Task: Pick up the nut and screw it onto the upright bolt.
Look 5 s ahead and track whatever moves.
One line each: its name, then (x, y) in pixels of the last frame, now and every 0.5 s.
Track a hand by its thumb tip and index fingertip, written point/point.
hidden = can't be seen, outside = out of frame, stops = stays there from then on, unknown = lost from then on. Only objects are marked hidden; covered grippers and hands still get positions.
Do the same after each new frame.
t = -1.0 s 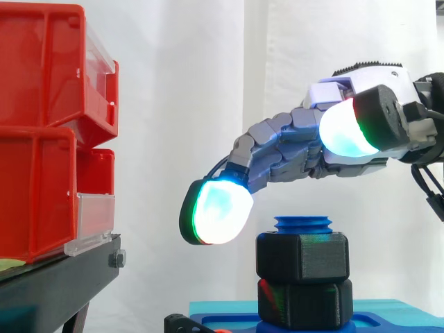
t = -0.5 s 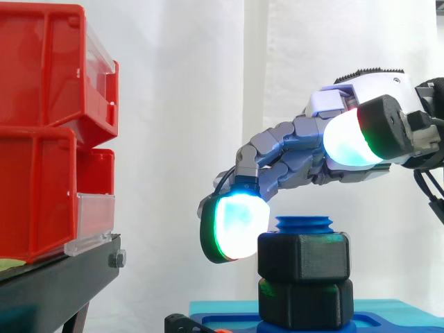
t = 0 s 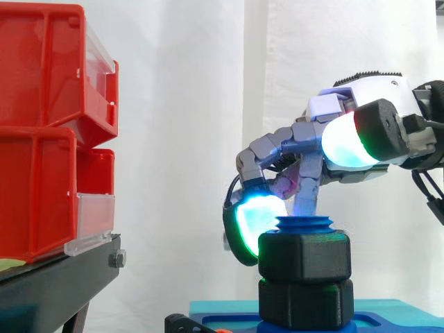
five-fingered robot hand: (326, 144)/(270, 255) (327, 148)/(302, 255) (320, 116)/(259, 219) (316, 99)/(224, 200) (325, 137)/(224, 242) (327, 154)/(235, 262) (326, 159)/(251, 265) (328, 165)/(264, 268) (334, 190)/(294, 280) (330, 178)/(276, 265) (324, 156)/(246, 242)

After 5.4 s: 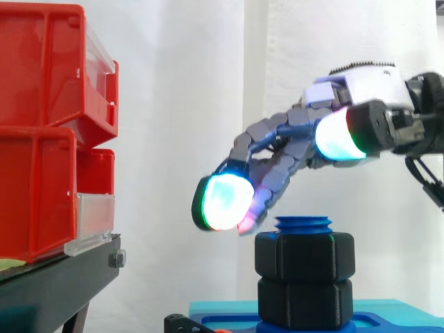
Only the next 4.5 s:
five-fingered robot hand: (319, 137)/(222, 225) (389, 69)/(302, 157) (443, 11)/(367, 102) (443, 0)/(366, 95) (443, 0)/(359, 80) (443, 0)/(351, 64) (443, 0)/(345, 51) stops

